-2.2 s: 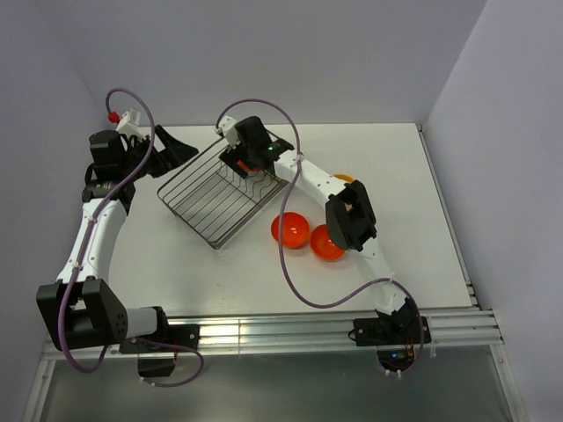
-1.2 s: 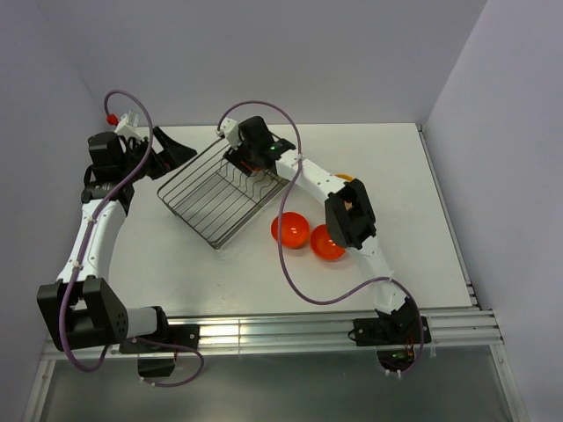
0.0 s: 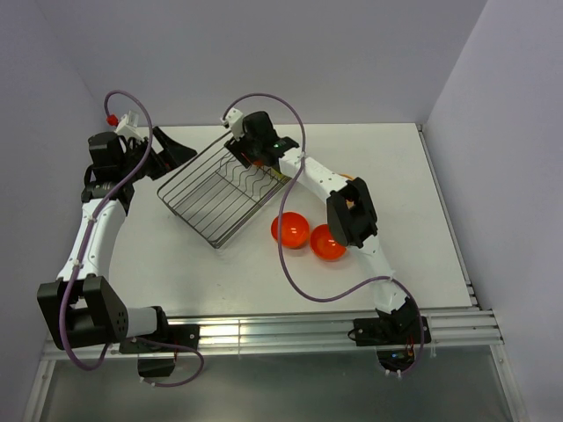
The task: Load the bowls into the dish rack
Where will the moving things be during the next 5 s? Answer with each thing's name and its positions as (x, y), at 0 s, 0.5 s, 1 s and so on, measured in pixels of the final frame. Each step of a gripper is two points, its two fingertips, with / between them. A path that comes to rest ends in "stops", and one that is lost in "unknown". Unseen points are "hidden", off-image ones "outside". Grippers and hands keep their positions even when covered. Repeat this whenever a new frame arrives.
robot's right gripper: (241, 157)/(254, 142) (240, 151)/(255, 137) (238, 148)/(252, 135) (238, 139)/(242, 135) (245, 137)/(253, 129) (259, 147)/(265, 140) (256, 156)/(262, 149) (250, 158)/(257, 149) (250, 133)/(261, 122) (272, 153)/(296, 141) (269, 159)/(292, 148)

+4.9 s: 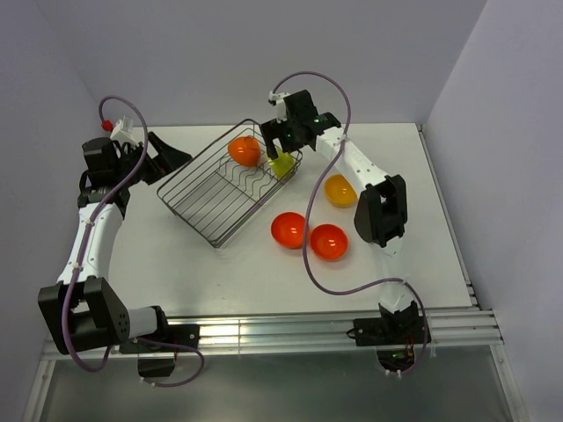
red-orange bowl: (328, 242) (328, 242) (328, 242) (328, 242) (328, 242) (328, 242) (328, 242) (328, 242) (329, 240) (331, 228) (329, 193)
robot's left gripper: (172, 166)/(190, 156) (171, 166)/(189, 156) (171, 166)/(189, 156) (171, 166)/(189, 156) (163, 162)/(186, 159) (156, 159)/(182, 160) (162, 164)/(187, 168) (165, 167)/(189, 171) (165, 167)/(189, 171) (169, 169)/(193, 172) (164, 140)/(189, 144)
robot's right gripper: (269, 155)/(293, 145) (264, 168)/(286, 156) (262, 176)/(280, 161) (260, 167)/(279, 149) (329, 136)/(354, 129) (347, 176)/(367, 176) (345, 203)/(364, 204) (343, 216)/(360, 213) (334, 234)/(348, 228) (339, 238)/(340, 238) (339, 189)/(340, 189)

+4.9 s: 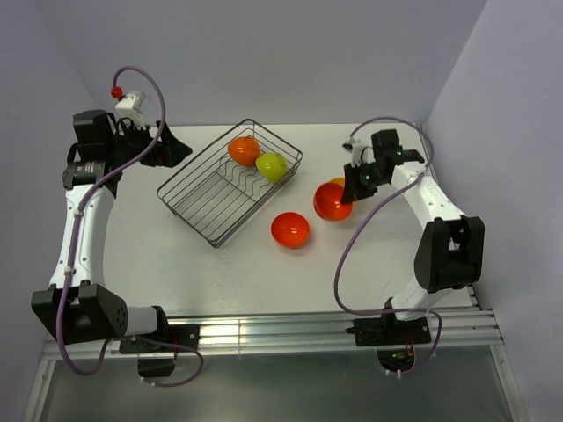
red-orange bowl: (333, 201) (304, 149) (275, 150) (270, 155) (266, 160) (265, 162) (264, 162) (263, 162) (252, 160) (226, 168) (203, 182)
robot's left gripper: (166, 145)/(191, 149) (180, 128)/(199, 128) (233, 156)/(240, 153) (246, 158)/(252, 156) (247, 161)/(257, 158) (247, 164)/(258, 160) (248, 167)/(261, 162) (250, 167)/(260, 163) (240, 166)/(252, 161) (207, 171)/(226, 166) (186, 183)/(208, 182)
robot's right gripper: (342, 202)/(343, 202) (306, 147)/(307, 147) (279, 148)/(279, 148) (271, 153)/(271, 153) (270, 158)/(270, 158) (270, 160)/(270, 160) (270, 160)/(270, 160) (270, 160)/(271, 160) (263, 166)/(277, 160) (266, 168)/(284, 161) (275, 163)/(294, 157)

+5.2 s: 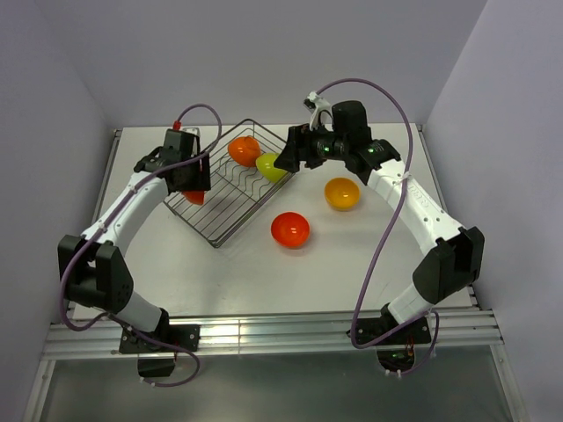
red-orange bowl: (194, 188) (197, 195) (195, 199) (193, 202) stops
robot's left gripper: (184, 186)/(207, 186) (185, 190)/(207, 194) (187, 194)/(208, 200) (181, 193)/(202, 200) (180, 195)/(202, 204) (182, 197)/(209, 208) stops
robot's right gripper: (275, 163)/(294, 157) (280, 168)/(299, 162) (285, 167)/(304, 162) (291, 167)/(309, 162) (295, 166)/(313, 161) (296, 166)/(314, 161) (297, 168)/(315, 163) stops

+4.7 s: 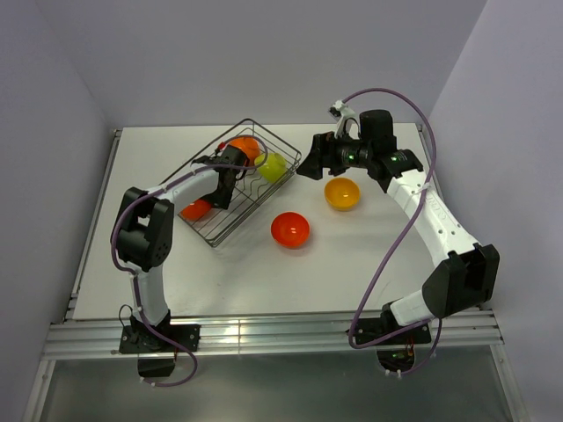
yellow bowl: (341, 193) (341, 193) (341, 193) (341, 193) (341, 193) (341, 193) (341, 193) (341, 193) (341, 193) (339, 194) (334, 182)
robot's left gripper: (184, 195)/(211, 205) (185, 195)/(212, 204) (188, 195)/(217, 203) (192, 189)/(220, 199) (213, 196)/(226, 202) (205, 203)/(217, 208) (205, 196)/(228, 204) (214, 143)/(241, 151) (218, 157)/(243, 164) stops
robot's right gripper: (298, 170)/(317, 163) (299, 170)/(319, 163) (299, 170)/(319, 163) (299, 171)/(319, 163) (299, 171)/(318, 164) (301, 171)/(320, 163) (305, 172)/(323, 164) (322, 177)/(342, 169) (343, 191)/(364, 189) (347, 195)/(360, 194) (346, 190)/(346, 190)

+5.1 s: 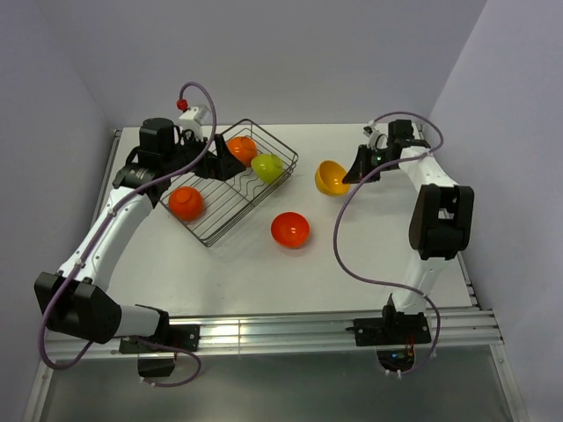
yellow bowl: (333, 178) (312, 156) (292, 167) (279, 172) (278, 170) (276, 169) (276, 170) (276, 172) (271, 171) (237, 165) (210, 165)
robot's left gripper: (223, 161)/(245, 166) (246, 174)/(255, 168) (259, 184)/(253, 174) (262, 182)/(253, 172) (254, 167)/(258, 165) (259, 173)/(267, 170) (259, 174)/(269, 170) (260, 176)/(268, 173) (254, 174)/(263, 169) (222, 170)/(237, 166) (199, 165)/(219, 170)
robot's right gripper: (343, 182)/(343, 182) (319, 156)/(319, 156) (296, 166)/(296, 166) (286, 165)/(286, 165) (289, 160)/(289, 160) (286, 166)/(286, 166) (287, 166)/(287, 166) (287, 167)/(287, 167) (278, 167)/(292, 161) (278, 166)/(296, 159) (279, 168)/(298, 161)

